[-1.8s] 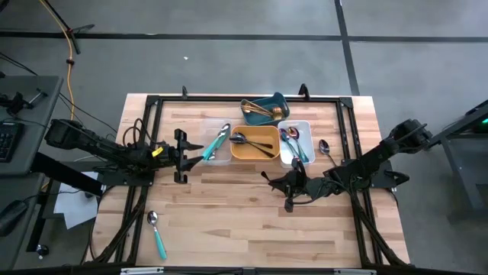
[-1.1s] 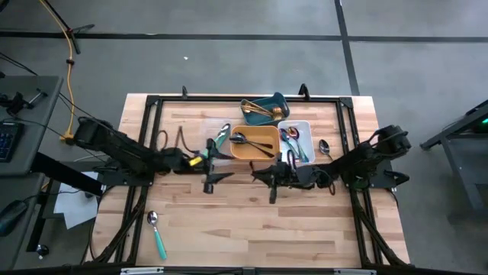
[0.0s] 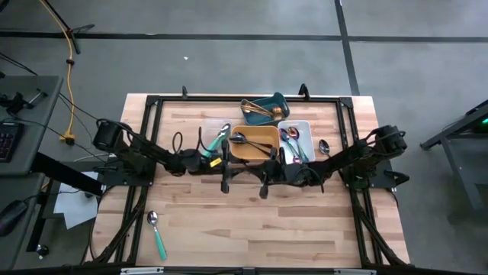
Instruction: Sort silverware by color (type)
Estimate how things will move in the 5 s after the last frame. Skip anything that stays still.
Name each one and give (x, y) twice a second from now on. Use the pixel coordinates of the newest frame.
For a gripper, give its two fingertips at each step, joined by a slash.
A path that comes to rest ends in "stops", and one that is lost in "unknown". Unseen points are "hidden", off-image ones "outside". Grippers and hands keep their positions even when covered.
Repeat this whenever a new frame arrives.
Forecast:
small black spoon: (246, 170) (242, 157) (247, 148) (253, 140) (255, 141) stops
robot's left gripper: (250, 163)/(250, 168) (245, 158)/(245, 158) (226, 149)/(226, 149) (252, 139)/(252, 139) (262, 142)/(262, 142) (258, 142)/(258, 142) (258, 142)/(258, 144) (254, 141)/(253, 149) (252, 144)/(252, 152) (242, 154)/(241, 163) (228, 147)/(229, 156)
robot's right gripper: (246, 167)/(247, 167) (255, 166)/(257, 161) (279, 170)/(281, 164) (280, 157)/(283, 152) (280, 157)/(283, 151) (281, 156)/(283, 151) (280, 157)/(283, 152) (280, 157)/(283, 152) (280, 157)/(282, 152) (277, 166)/(279, 161) (278, 150)/(280, 146)

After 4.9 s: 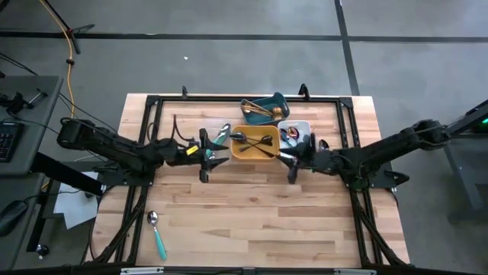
robot's right gripper: (276, 156)/(278, 151) (327, 135)/(327, 135) (335, 149)/(335, 149) (335, 151)/(335, 151) (338, 150)/(338, 150) (333, 154)/(333, 154) (323, 156)/(323, 156) (319, 178)/(319, 178) (333, 172)/(333, 172) (340, 168)/(340, 168) (335, 166)/(335, 166)

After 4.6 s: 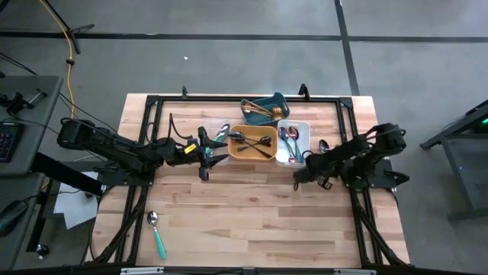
robot's right gripper: (340, 167)/(340, 167) (335, 166)/(335, 166) (336, 166)/(336, 166) (335, 169)/(335, 169) (329, 165)/(329, 165) (320, 148)/(320, 148) (327, 133)/(327, 133) (330, 141)/(330, 141) (321, 143)/(321, 143) (319, 150)/(319, 150) (314, 146)/(314, 146)

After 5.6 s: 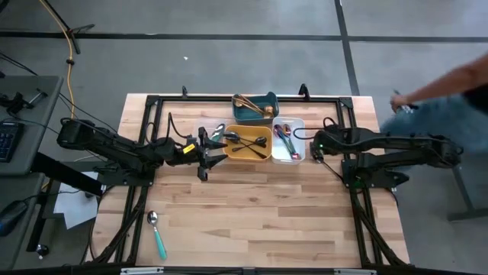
large glossy dark spoon: (329, 166) (329, 166) (329, 166) hidden hidden hidden hidden hidden hidden (295, 200) (271, 181)
robot's left gripper: (228, 146)/(228, 155) (228, 146)/(228, 155) (228, 146)/(228, 155) (228, 146)/(228, 155) (228, 146)/(228, 155) (228, 146)/(228, 155) (228, 146)/(228, 155) (228, 146)/(228, 155) (228, 146)/(228, 155) (222, 148)/(221, 158) (208, 144)/(208, 154)
robot's right gripper: (322, 147)/(322, 147) (324, 145)/(324, 145) (318, 148)/(318, 148) (313, 163)/(313, 163) (309, 181)/(309, 181) (301, 207)/(301, 207) (312, 203)/(313, 202) (316, 198)/(314, 189) (316, 195)/(316, 194) (308, 194)/(308, 194) (262, 187)/(262, 187)

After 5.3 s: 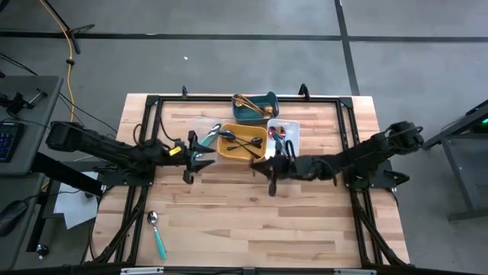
large glossy dark spoon: (253, 166) (245, 164) (238, 166) (236, 159) (233, 147) (230, 144) (241, 147) (248, 151) stops
robot's left gripper: (215, 151)/(215, 160) (235, 163)/(234, 173) (243, 163)/(242, 175) (242, 166)/(242, 166) (227, 151)/(227, 151) (230, 148)/(230, 148) (237, 143)/(236, 144) (237, 143)/(237, 144) (237, 139)/(235, 143) (237, 137)/(235, 143) (245, 163)/(243, 169)
robot's right gripper: (251, 167)/(251, 166) (244, 165)/(244, 165) (237, 168)/(237, 168) (237, 165)/(237, 164) (263, 168)/(265, 159) (275, 170)/(278, 161) (275, 165)/(278, 156) stops

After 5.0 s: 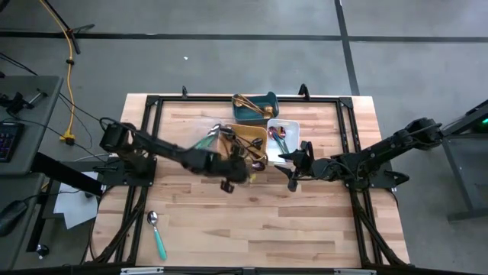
large glossy dark spoon: (249, 154) (249, 154) (249, 152) (247, 142) stops
robot's left gripper: (245, 163)/(243, 169) (256, 164)/(256, 170) (255, 162)/(255, 163) (255, 149)/(255, 149) (254, 147)/(255, 152) (228, 153)/(230, 161) (209, 198)/(207, 207) (182, 218)/(177, 225) (166, 227)/(160, 233) (161, 230)/(154, 235) (160, 234)/(153, 238)

